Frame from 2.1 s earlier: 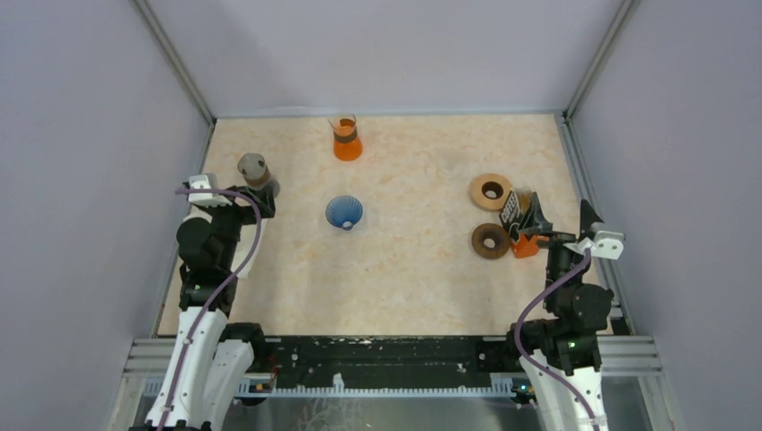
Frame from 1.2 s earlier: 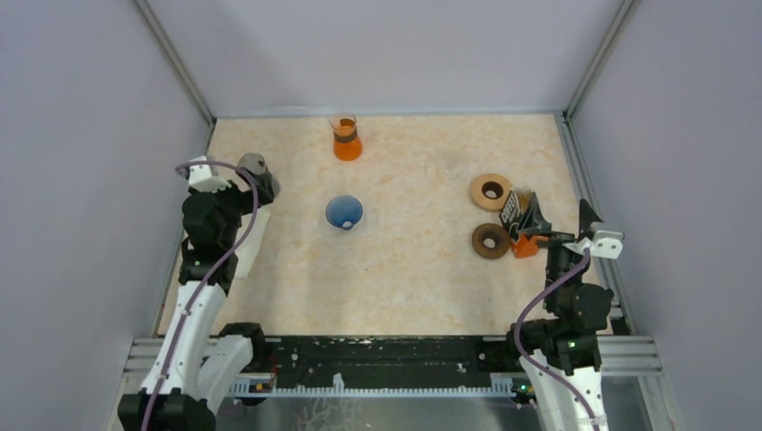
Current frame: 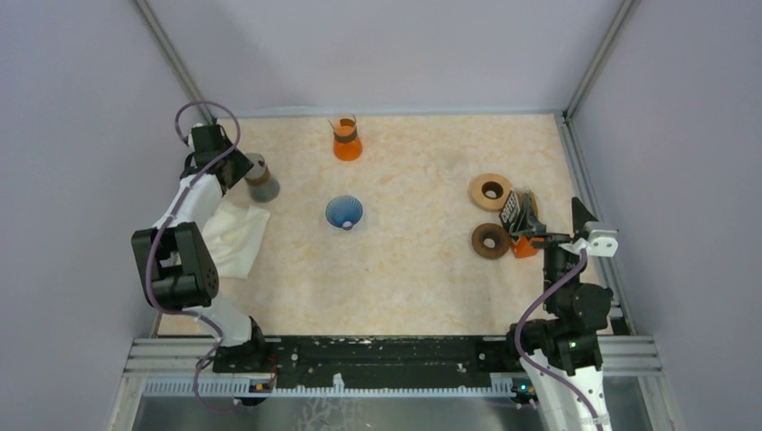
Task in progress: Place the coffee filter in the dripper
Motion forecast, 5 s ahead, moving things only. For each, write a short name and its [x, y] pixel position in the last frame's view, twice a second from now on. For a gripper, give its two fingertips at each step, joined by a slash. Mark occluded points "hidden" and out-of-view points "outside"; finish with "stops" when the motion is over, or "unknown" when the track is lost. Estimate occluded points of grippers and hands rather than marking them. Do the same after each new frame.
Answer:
grey glass carafe: [258, 177] [262, 176] [268, 173] [293, 168] [343, 193] [389, 229] [396, 248] stops
robot's left gripper: [237, 175]/[248, 164] [246, 172]/[247, 171] [247, 165]/[247, 165] [272, 152]/[272, 152] [331, 167]/[331, 167] [384, 210]/[384, 210] [392, 227]/[392, 227] [396, 235]/[396, 235] [394, 227]/[400, 241] [378, 212]/[393, 237] [339, 204]/[365, 215]

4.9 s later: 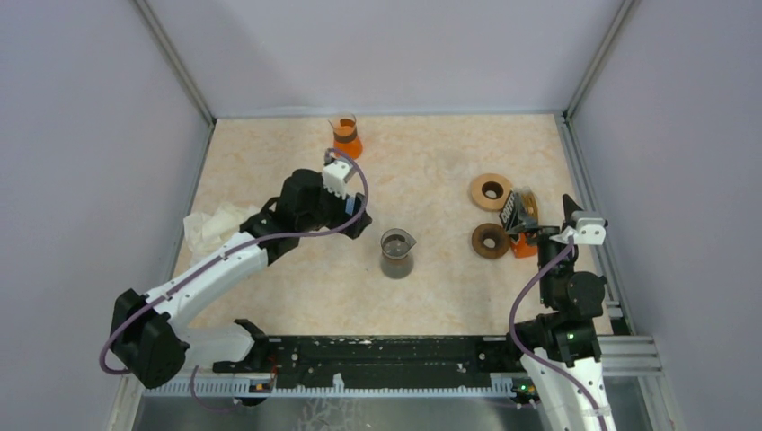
dark wooden ring: [489, 240] [489, 240] [489, 240] [489, 240] [489, 240] [489, 240] [489, 240] [489, 240] [472, 223] [440, 210] [413, 222]
robot's left gripper: [344, 205]/[370, 218] [315, 208]/[340, 205] [304, 208]/[328, 205] [285, 204]/[314, 202] [280, 202]/[311, 201] [278, 202]/[309, 200] [278, 203]/[309, 202] [278, 203]/[309, 202] [280, 204]/[310, 203] [282, 209]/[311, 206] [281, 210]/[310, 206]
robot's right gripper: [518, 192]/[564, 193] [516, 192]/[562, 193] [485, 194]/[525, 189] [464, 218]/[496, 219] [466, 228]/[491, 232] [468, 234]/[487, 237] [470, 236]/[484, 238] [472, 238]/[483, 239] [458, 211]/[468, 210] [420, 211]/[430, 208] [384, 230]/[394, 225]

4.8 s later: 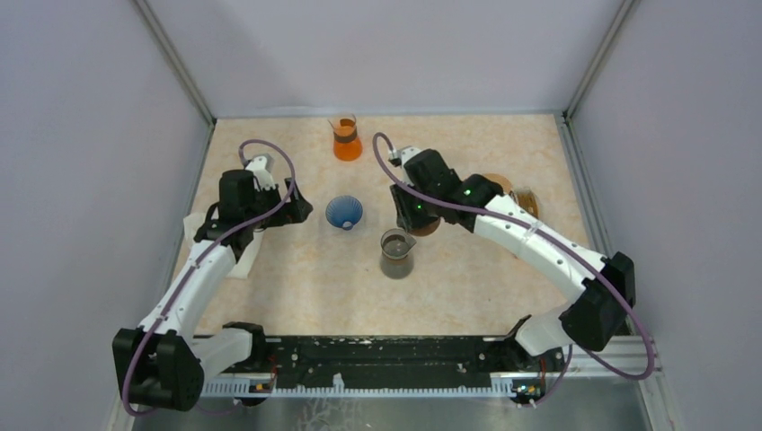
dark wooden ring: [420, 217] [405, 229] [399, 237] stops
robot's left gripper: [281, 210]/[310, 206] [282, 211]/[311, 207] [283, 211]/[312, 208] [284, 212]/[312, 208] [285, 212]/[313, 209] [294, 217]/[320, 214] [312, 223]/[332, 215] [324, 215]/[334, 209] [330, 215]/[334, 212] [333, 212]/[333, 212] [328, 197]/[328, 197]
robot's right gripper: [400, 222]/[410, 217] [383, 238]/[392, 232] [380, 245]/[389, 239] [378, 246]/[387, 241] [376, 248]/[391, 239] [372, 245]/[394, 232] [398, 227]/[427, 215] [407, 228]/[440, 217] [409, 225]/[442, 216] stops

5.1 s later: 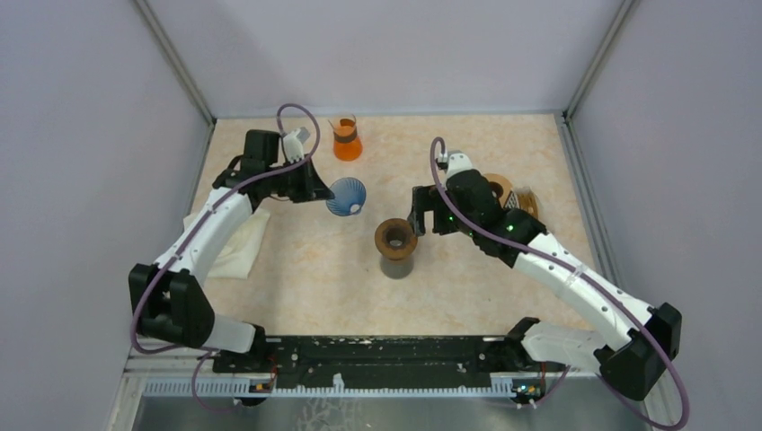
blue cone dripper: [346, 196] [369, 206] [384, 217] [392, 227] stops
robot's left gripper: [333, 196]/[333, 196] [356, 201]/[356, 201] [373, 209]/[373, 209] [380, 218]/[380, 218] [381, 223]/[381, 223] stops
robot's right gripper: [410, 218]/[443, 211] [411, 214]/[445, 207] [413, 209]/[446, 203] [409, 212]/[440, 205] [404, 218]/[422, 215] [403, 227]/[414, 225] stops

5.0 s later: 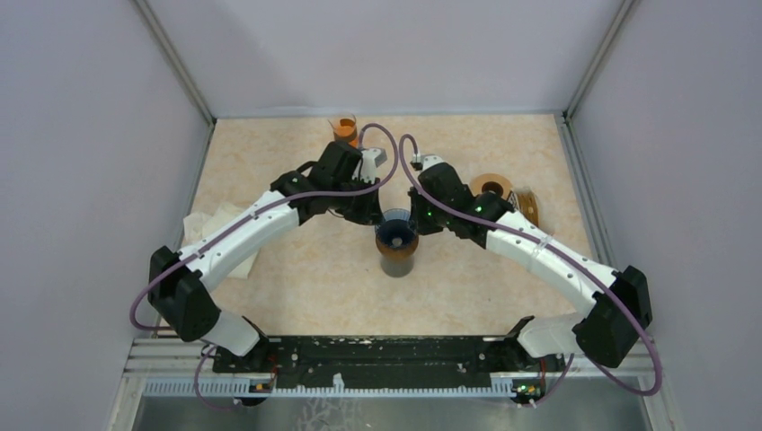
robot's left gripper: [384, 224]/[384, 224] [384, 223]/[384, 223] [383, 227]/[387, 228] [377, 221]/[389, 225] [354, 207]/[376, 212] [316, 208]/[343, 208] [305, 206]/[333, 207] [299, 206]/[328, 207] stops
robot's right gripper: [409, 225]/[411, 225] [409, 226]/[411, 225] [407, 229]/[412, 228] [406, 224]/[419, 222] [413, 215]/[435, 211] [440, 204]/[469, 201] [486, 189]/[516, 194] [507, 197]/[535, 205] [525, 195]/[540, 201] [528, 203]/[535, 206] [530, 203]/[536, 205]

